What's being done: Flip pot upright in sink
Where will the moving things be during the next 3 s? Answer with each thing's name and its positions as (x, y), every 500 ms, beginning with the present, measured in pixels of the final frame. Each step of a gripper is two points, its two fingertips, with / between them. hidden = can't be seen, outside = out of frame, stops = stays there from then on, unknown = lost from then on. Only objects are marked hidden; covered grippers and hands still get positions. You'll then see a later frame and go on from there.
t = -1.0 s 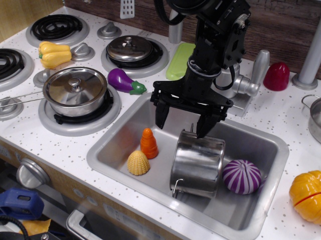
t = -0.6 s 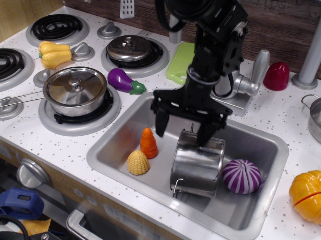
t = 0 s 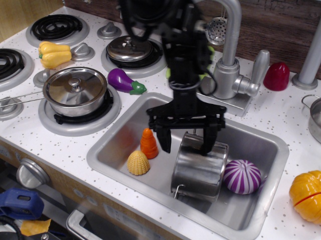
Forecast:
steel pot: (200, 167) (200, 164) (202, 160) (203, 162) (204, 163) (194, 165) (173, 160)
black robot gripper: (168, 152)/(207, 152) (171, 155)/(206, 140) (179, 158)/(207, 139) (182, 159)/(212, 138) (196, 154)/(206, 145) (204, 156)/(213, 151) (197, 160)/(206, 158)

